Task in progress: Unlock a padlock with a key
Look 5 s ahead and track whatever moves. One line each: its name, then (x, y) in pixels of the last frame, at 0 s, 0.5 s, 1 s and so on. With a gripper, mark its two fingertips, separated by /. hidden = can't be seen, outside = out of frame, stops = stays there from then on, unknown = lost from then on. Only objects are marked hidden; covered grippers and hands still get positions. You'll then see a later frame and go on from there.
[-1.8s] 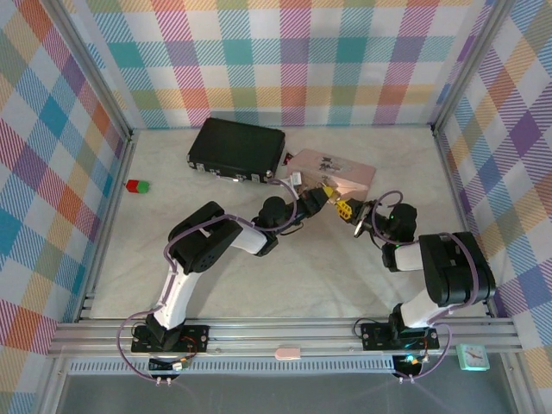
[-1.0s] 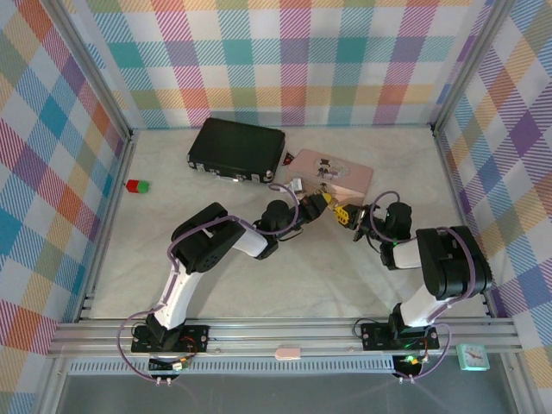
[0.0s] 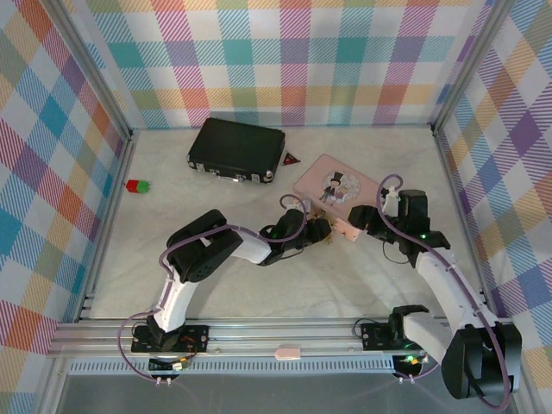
brass padlock: (326, 228) (323, 229) hidden hidden hidden hidden hidden hidden hidden (317, 216) (317, 213)
small metal key: (329, 241) (327, 241) hidden hidden hidden hidden hidden hidden hidden (316, 229) (315, 226)
robot's left gripper: (327, 228)/(332, 226) (295, 223)/(307, 218) (279, 212)/(291, 206) (271, 217)/(283, 210) (273, 215)/(284, 208) (274, 215)/(284, 207) (275, 214)/(285, 206) (278, 213)/(287, 205) (292, 209)/(298, 203) (311, 208)/(317, 203) (317, 208)/(321, 206)
robot's right gripper: (350, 214)/(363, 219) (326, 228)/(342, 228) (309, 233)/(323, 228) (318, 232)/(327, 226) (320, 233)/(331, 227) (323, 237)/(334, 230) (323, 237)/(334, 231) (328, 230)/(332, 228) (323, 225)/(325, 225) (320, 221)/(321, 221) (320, 219)/(320, 219)

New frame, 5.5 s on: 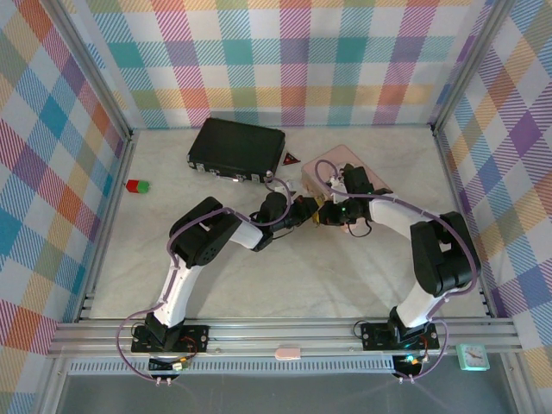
pink tin suitcase: (346, 187) (344, 187) (340, 186) (335, 184) (331, 183) stops
brass padlock: (317, 212) (316, 212) (315, 211) (313, 210) (309, 205) (302, 204) (295, 217) (288, 229) (287, 237) (292, 237) (292, 237)
small metal key: (316, 225) (317, 225) (317, 223) (317, 221) (313, 215) (307, 213) (298, 227) (289, 241) (290, 250) (298, 251) (298, 251)
robot's left gripper: (322, 203)/(322, 203) (319, 203)/(319, 203) (315, 200)/(315, 200) (308, 198)/(308, 198) (303, 195)/(303, 195) (296, 190)/(296, 189) (283, 204)/(283, 204) (284, 228)/(285, 228) (271, 227)/(287, 224) (204, 192)/(231, 189) (168, 215)/(195, 212)
robot's right gripper: (320, 218)/(321, 218) (336, 195)/(350, 198) (343, 193)/(357, 199) (341, 190)/(354, 196) (341, 190)/(354, 196) (341, 186)/(354, 192) (356, 184)/(380, 189) (371, 203)/(398, 209) (389, 212)/(415, 221) (384, 204)/(410, 211) (372, 197)/(401, 200)

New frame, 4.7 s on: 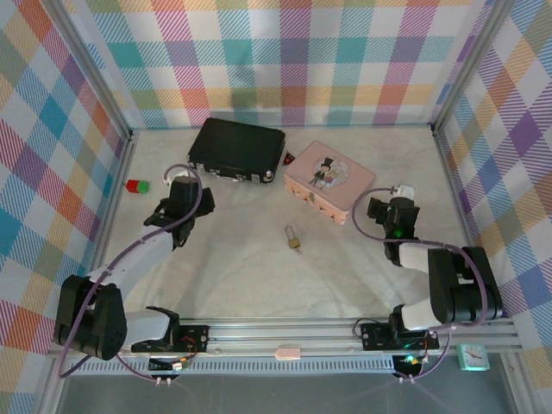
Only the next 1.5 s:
robot's left gripper: (177, 199)/(204, 194) (169, 213)/(195, 211) (174, 205)/(200, 203) (173, 202)/(203, 199)

